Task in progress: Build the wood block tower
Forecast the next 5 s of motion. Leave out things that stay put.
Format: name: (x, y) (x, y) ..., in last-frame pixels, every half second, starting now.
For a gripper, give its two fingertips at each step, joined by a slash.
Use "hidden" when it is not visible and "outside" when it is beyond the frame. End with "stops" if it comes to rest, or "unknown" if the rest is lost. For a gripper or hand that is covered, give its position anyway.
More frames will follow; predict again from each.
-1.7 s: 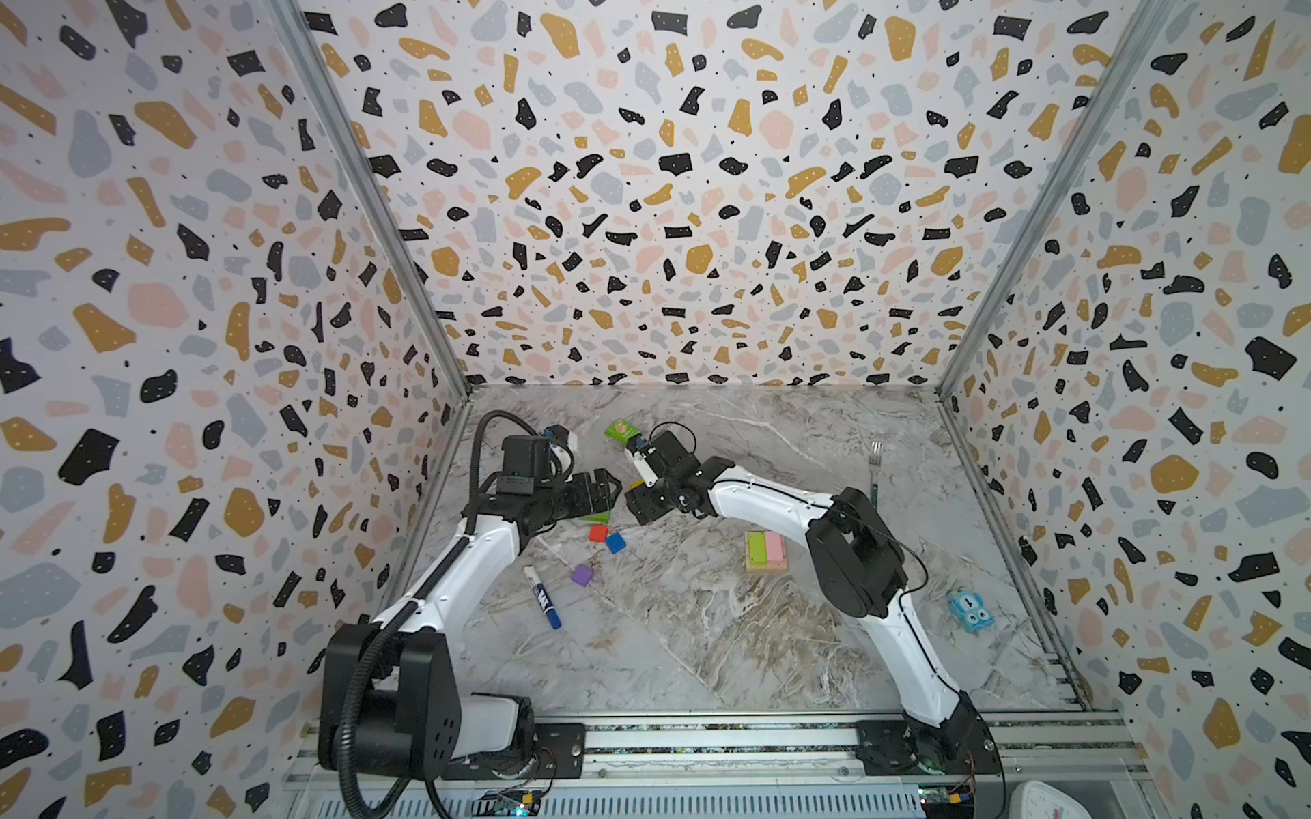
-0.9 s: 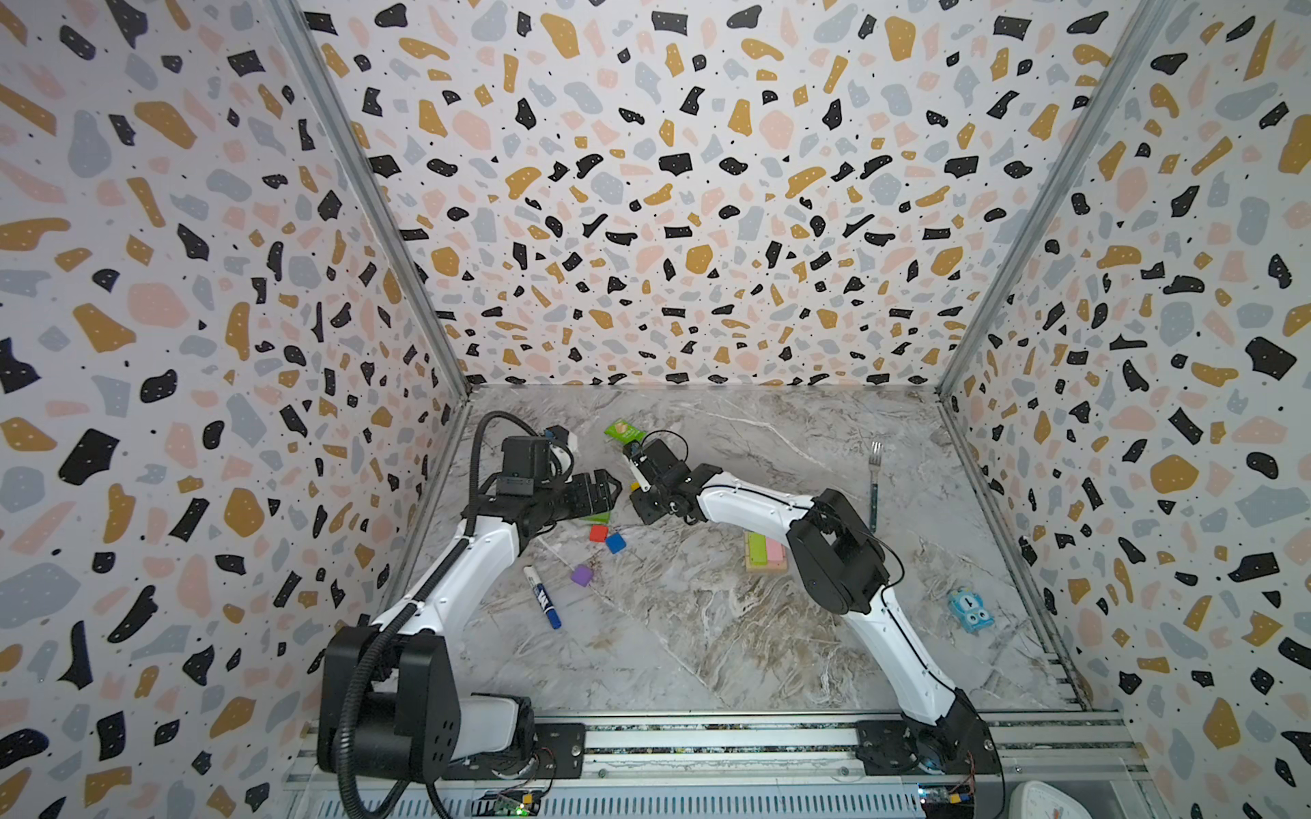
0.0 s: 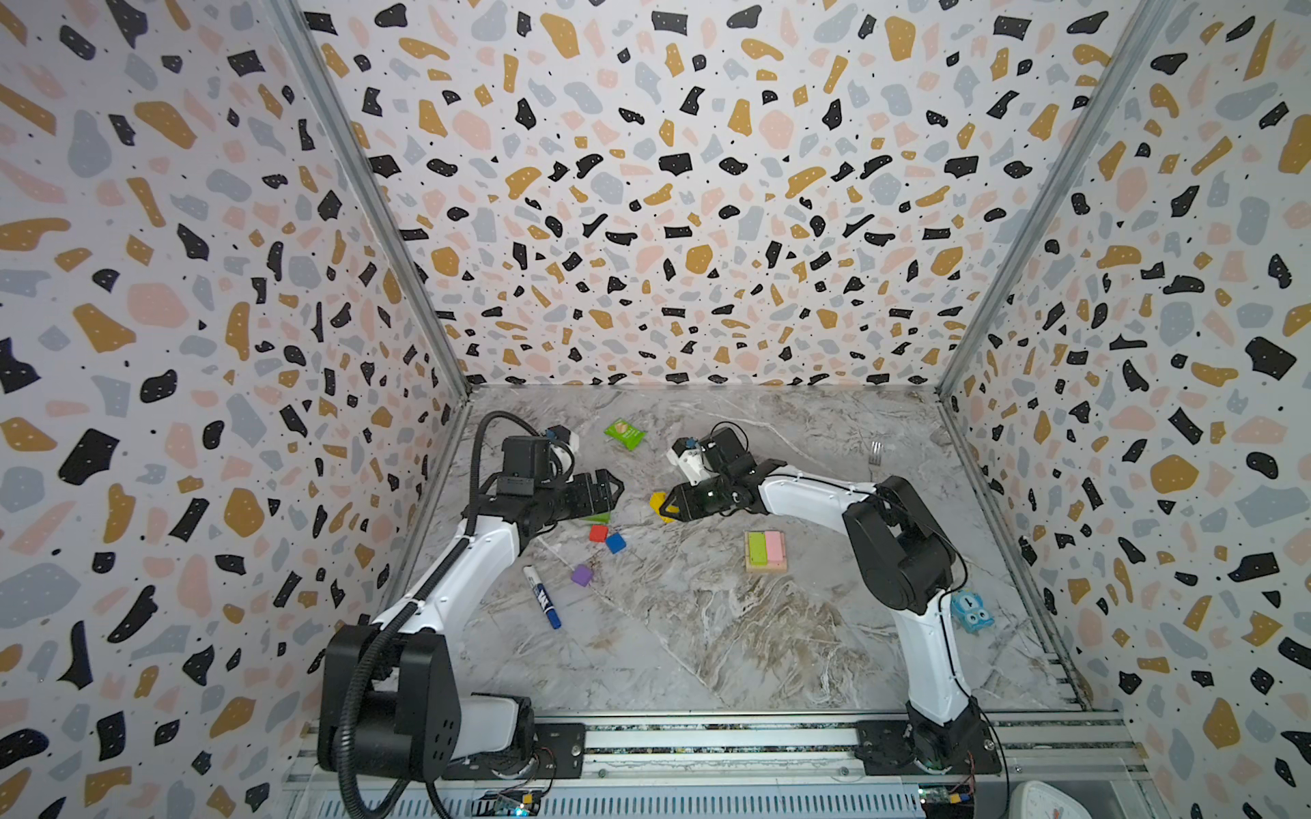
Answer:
yellow wood block: (664, 506) (659, 516) (659, 519) (658, 508) (660, 502) (653, 510) (641, 522) stops
robot's right gripper: (660, 511)/(670, 509) (658, 526)/(666, 529) (658, 524)/(665, 529) (656, 506)/(662, 512) (659, 499)/(666, 507) (663, 495)/(673, 507) (663, 492)/(679, 504) (646, 521)/(668, 517) (637, 528)/(658, 514) stops

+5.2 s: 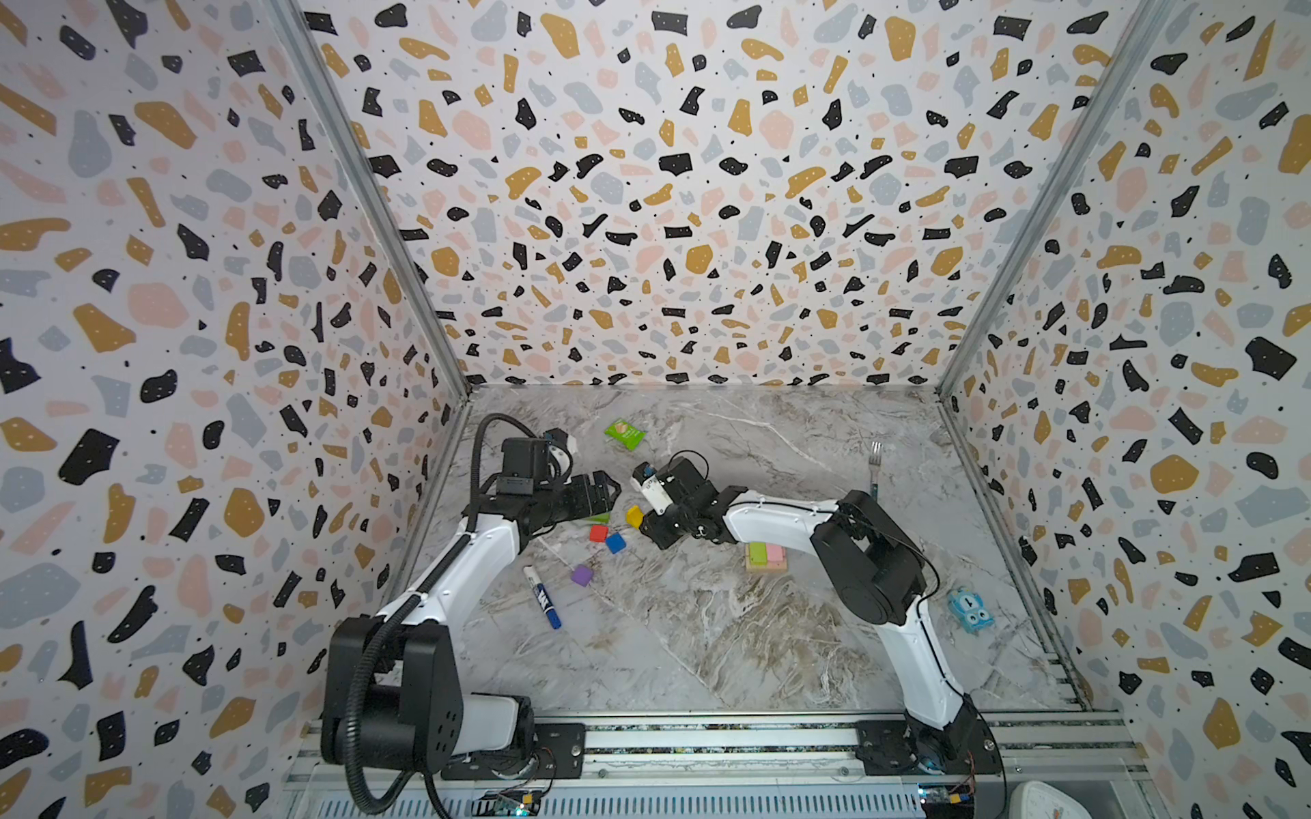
yellow wood block: (641, 522) (666, 514) (667, 499) (662, 498) (655, 491) (649, 485) (649, 485) (648, 482) (653, 454) (655, 430) (653, 418)
robot's left gripper: (577, 494)/(616, 486) (586, 497)/(622, 486) (620, 498)/(645, 480) (638, 482)/(651, 465) (641, 482)/(652, 466) (643, 479)/(651, 468) (645, 478)/(650, 470) (645, 480)/(650, 473) (649, 453)/(654, 448) (655, 418)/(656, 414) (654, 411)/(654, 407)
robot's right gripper: (640, 531)/(651, 523) (665, 524)/(675, 519) (668, 507)/(679, 502) (663, 509)/(673, 504) (652, 497)/(663, 491) (648, 494)/(659, 488) (648, 496)/(659, 490) (648, 499)/(660, 493) (664, 469)/(690, 466) (687, 435)/(698, 447) (670, 436)/(676, 448)

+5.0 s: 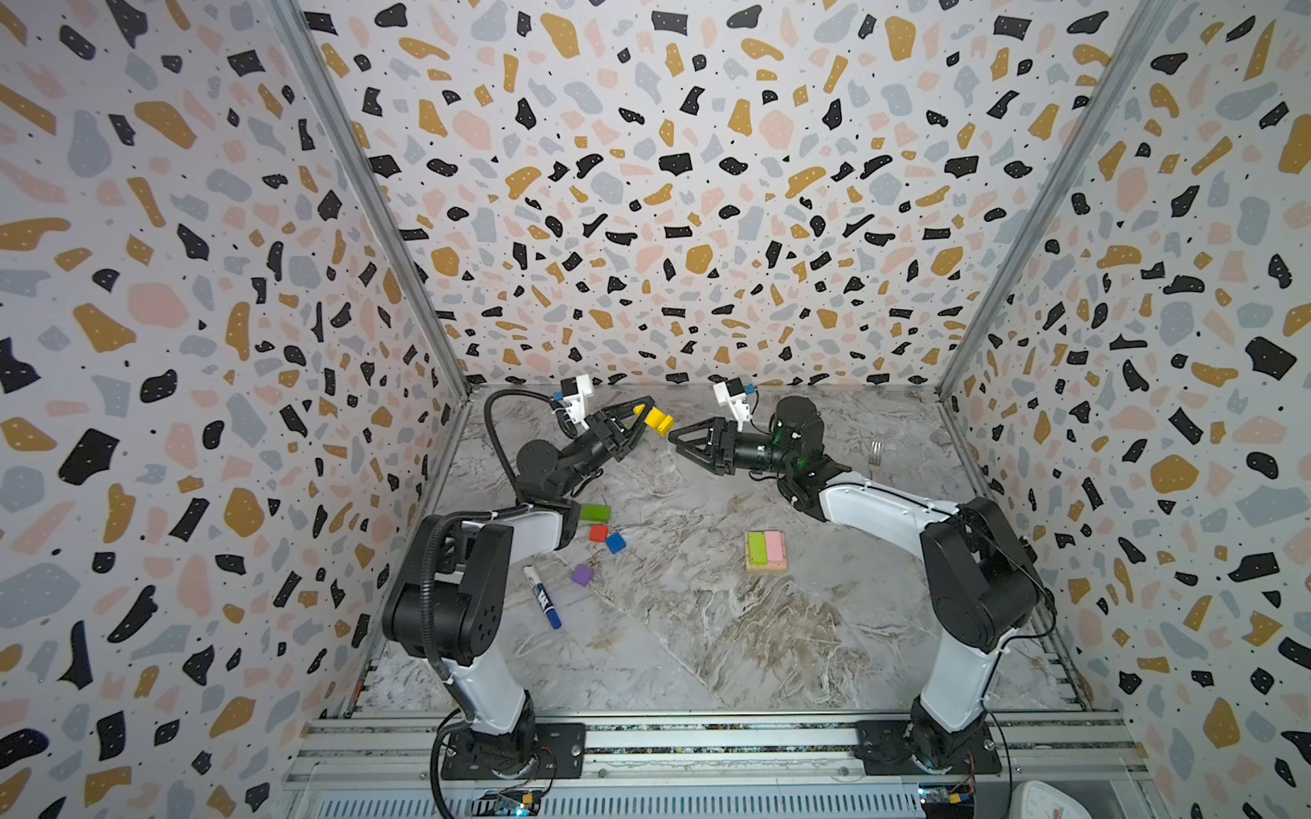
robot's left gripper: (654, 411)/(654, 407) (655, 410)/(655, 407) (656, 410)/(656, 407) (656, 411)/(655, 408) (655, 415)/(656, 404) (657, 429)/(661, 412) (658, 434)/(663, 417) (659, 439)/(663, 427) (660, 433)/(662, 426) (663, 420)/(666, 415) (667, 406)/(670, 404)
robot's right gripper: (670, 436)/(676, 448) (666, 421)/(670, 430) (656, 426)/(658, 433) (657, 423)/(658, 428) (652, 426)/(656, 429) (661, 430)/(671, 425) (650, 454)/(664, 442) (656, 463)/(670, 450) (655, 463)/(668, 450) (650, 474)/(684, 443) (696, 436)/(721, 413)

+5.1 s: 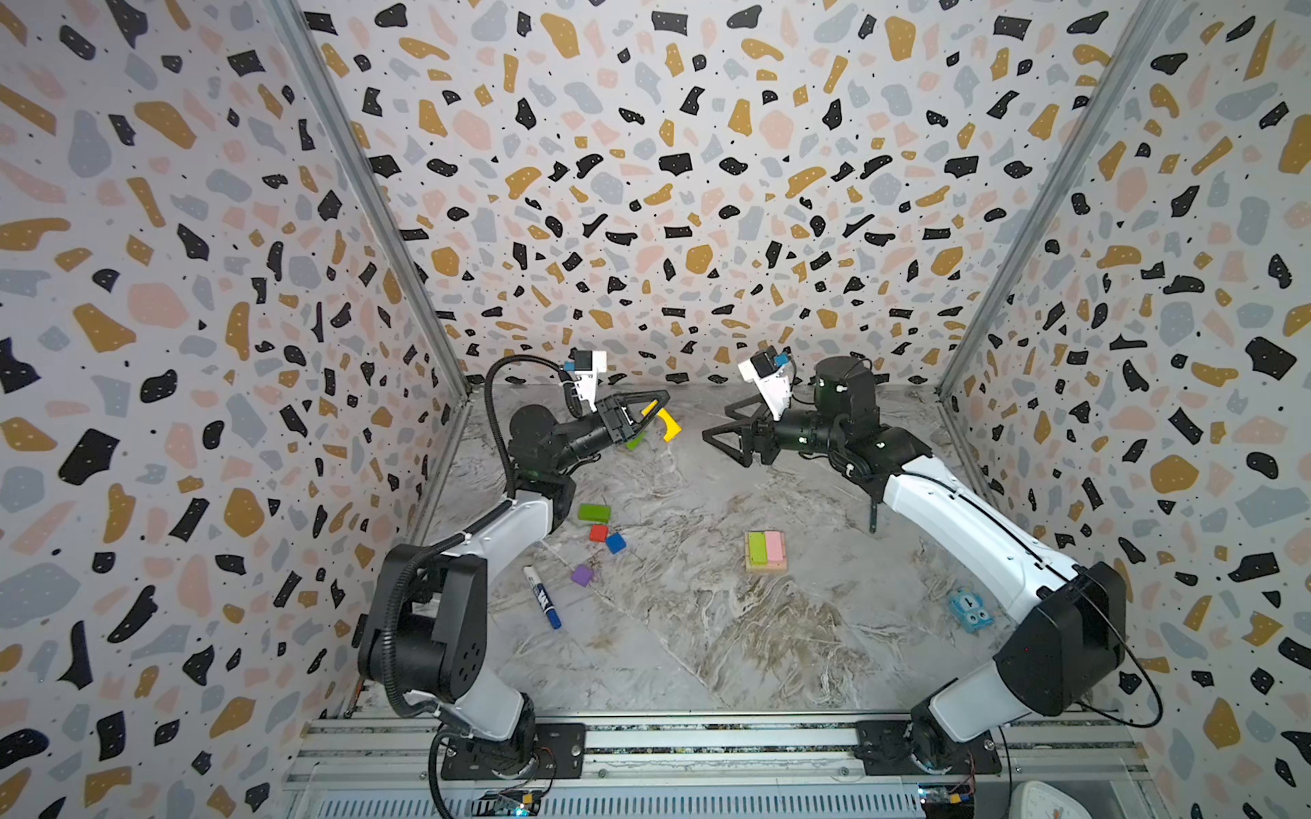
yellow wood block: (666, 422) (665, 421) (664, 420) (664, 423) (675, 429) (690, 480) (687, 544) (685, 562) stops
robot's left gripper: (669, 404)/(670, 403) (672, 403)/(674, 403) (678, 407)/(679, 408) (680, 408)/(681, 411) (655, 407)/(676, 409) (615, 424)/(645, 418) (595, 455)/(627, 442) (588, 455)/(621, 443) stops
robot's right gripper: (702, 436)/(722, 414) (682, 449)/(688, 430) (669, 446)/(670, 432) (668, 441)/(668, 436) (675, 444)/(678, 437) (690, 494)/(697, 484) (691, 560)/(700, 548) (685, 580)/(693, 567) (682, 588)/(690, 575) (677, 596)/(695, 568) (685, 578)/(705, 551)

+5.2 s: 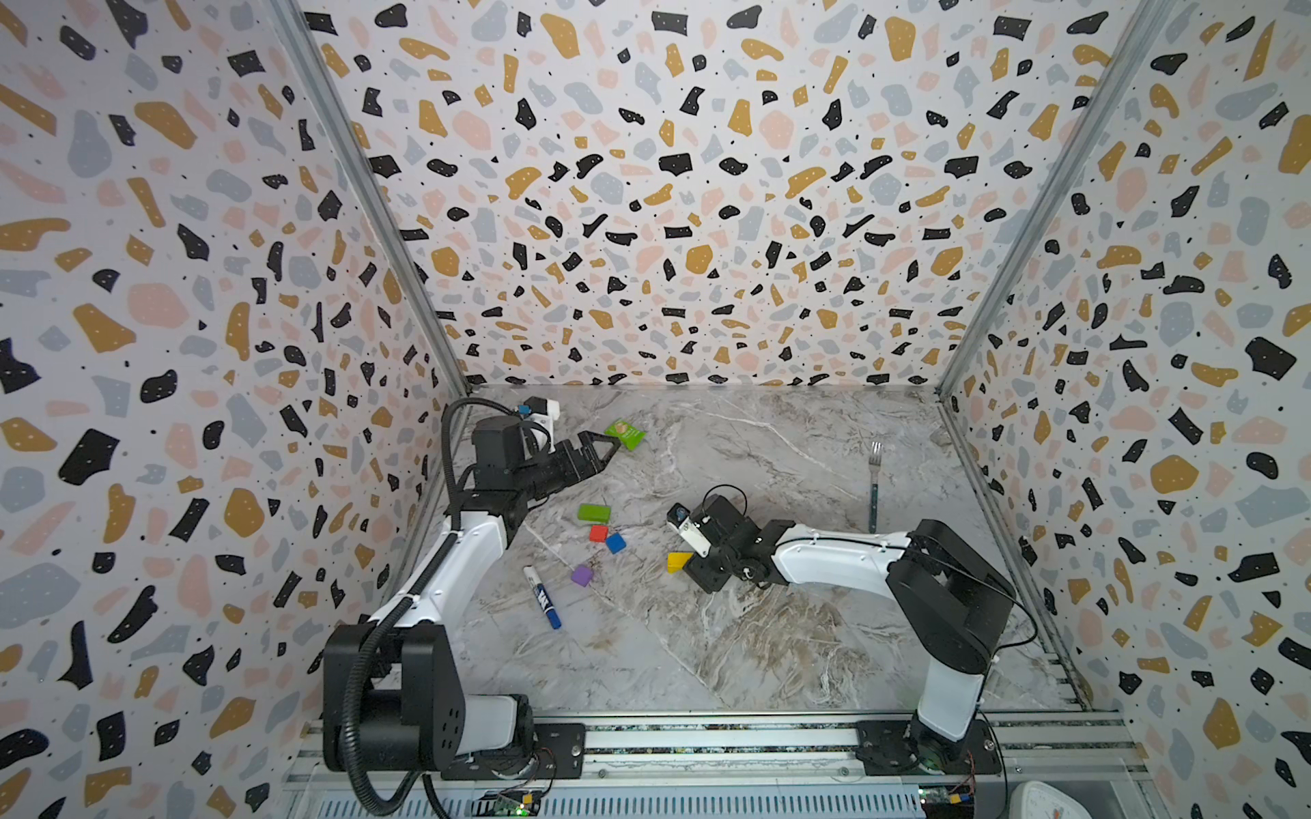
robot's right gripper: (689, 571)/(710, 545) (666, 556)/(700, 529) (657, 554)/(702, 547) (663, 561)/(701, 557) (658, 559)/(692, 554) (662, 562)/(694, 557) (660, 559)/(693, 553) (661, 558)/(691, 551) (658, 561)/(694, 551) (661, 560)/(690, 553) (673, 550)/(703, 543)

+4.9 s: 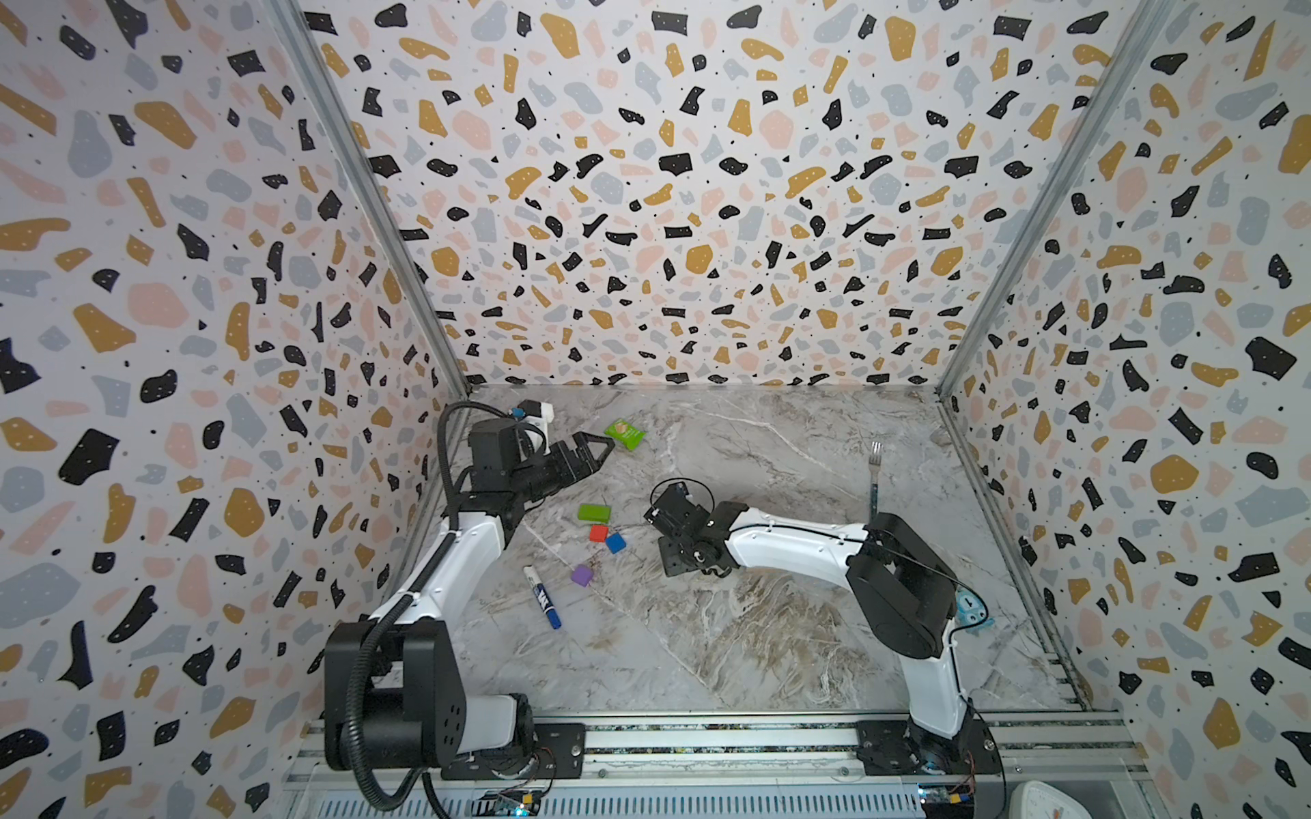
robot's left gripper: (578, 457)/(610, 443) (588, 469)/(618, 454) (627, 491)/(655, 480) (637, 492)/(664, 482) stops
robot's right gripper: (670, 556)/(699, 548) (696, 524)/(727, 521) (739, 526)/(770, 525) (759, 537)/(789, 538) stops

